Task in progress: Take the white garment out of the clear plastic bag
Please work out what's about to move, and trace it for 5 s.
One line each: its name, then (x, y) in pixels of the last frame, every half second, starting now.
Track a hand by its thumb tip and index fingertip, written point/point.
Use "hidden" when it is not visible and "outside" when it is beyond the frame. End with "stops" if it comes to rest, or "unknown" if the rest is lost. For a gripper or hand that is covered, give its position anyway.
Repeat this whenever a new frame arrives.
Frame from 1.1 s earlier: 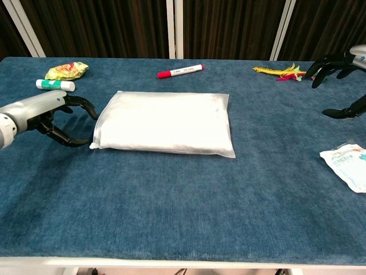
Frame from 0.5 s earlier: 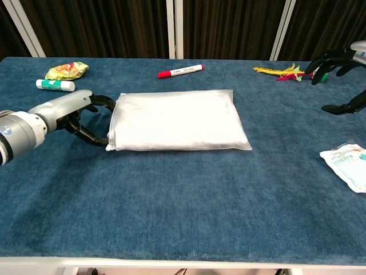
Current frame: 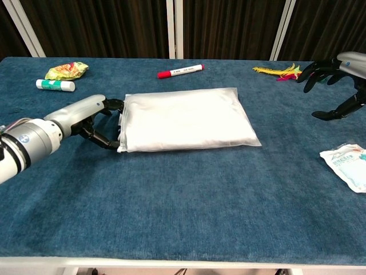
white folded garment: (185, 120) (189, 120) (190, 119) (187, 120) (181, 123) (187, 127) (193, 128) (193, 128) (189, 126) (182, 122) (131, 123)
clear plastic zip bag: (186, 120) (191, 120) (191, 119) (189, 120) (183, 123) (190, 126) (197, 128) (196, 128) (198, 125) (201, 119) (243, 112)
left robot hand: (120, 145)/(126, 111) (126, 145)/(132, 110) (130, 144)/(135, 111) (124, 135)/(128, 112) (115, 134)/(118, 117) (127, 142)/(128, 126) (136, 146)/(137, 131) (136, 146)/(137, 132) (128, 142)/(130, 129) (113, 135)/(117, 124) (58, 119)/(65, 107)
right robot hand: (312, 114)/(297, 81) (271, 124)/(257, 102) (249, 129)/(235, 107) (265, 130)/(251, 106) (276, 134)/(265, 111) (270, 140)/(267, 121) (268, 141)/(267, 126) (265, 137)/(263, 127) (269, 127)/(267, 120) (278, 113)/(277, 107) (319, 100)/(317, 95)

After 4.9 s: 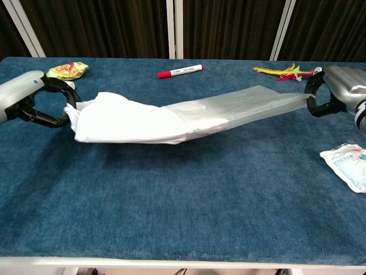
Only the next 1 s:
white folded garment: (140, 121) (96, 130) (98, 133)
clear plastic zip bag: (233, 112) (280, 109) (273, 117)
left robot hand: (68, 119)/(74, 108) (20, 116)/(27, 105) outside
right robot hand: (309, 100)/(308, 95) (357, 104)/(355, 98) outside

